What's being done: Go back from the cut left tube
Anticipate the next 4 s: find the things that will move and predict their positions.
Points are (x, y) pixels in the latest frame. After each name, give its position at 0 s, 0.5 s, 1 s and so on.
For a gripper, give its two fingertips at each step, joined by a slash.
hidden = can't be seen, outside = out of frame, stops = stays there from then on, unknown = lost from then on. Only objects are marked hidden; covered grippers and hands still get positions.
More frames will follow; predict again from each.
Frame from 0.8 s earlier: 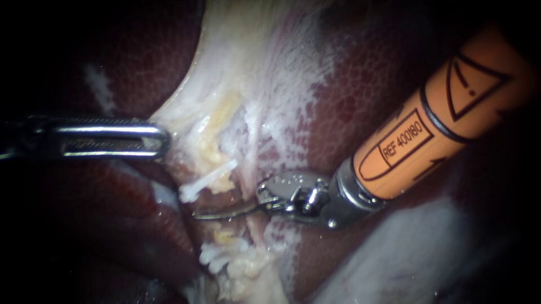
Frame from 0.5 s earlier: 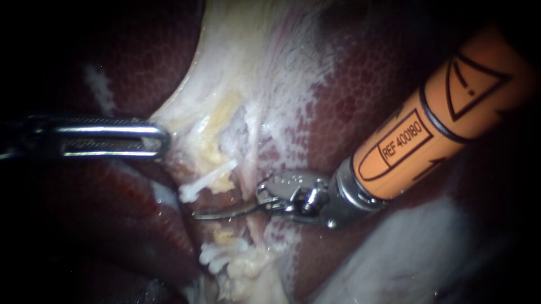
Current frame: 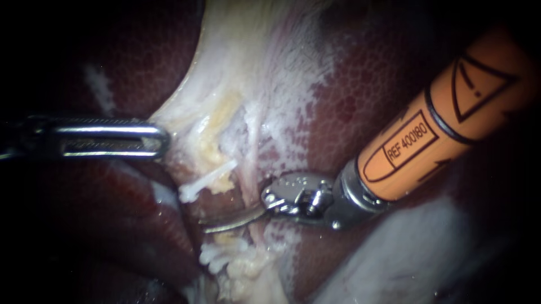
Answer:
pale gallbladder with clipped tube: (227, 89) (227, 89) (227, 89) (227, 89) (227, 89) (229, 88) (235, 87) (243, 89) (247, 90)
left gripper: (169, 135)/(166, 153) (169, 135)/(166, 153) (168, 135)/(165, 153) (168, 135)/(165, 153) (170, 135)/(166, 152) (172, 132)/(169, 150) (185, 133)/(182, 150) (207, 139)/(204, 155) (217, 142)/(213, 156)
right gripper: (200, 223)/(205, 231) (205, 219)/(213, 236) (259, 204)/(265, 218) (313, 163)/(326, 196) (321, 147)/(334, 193) (320, 143)/(330, 194) (321, 144)/(331, 196) stops

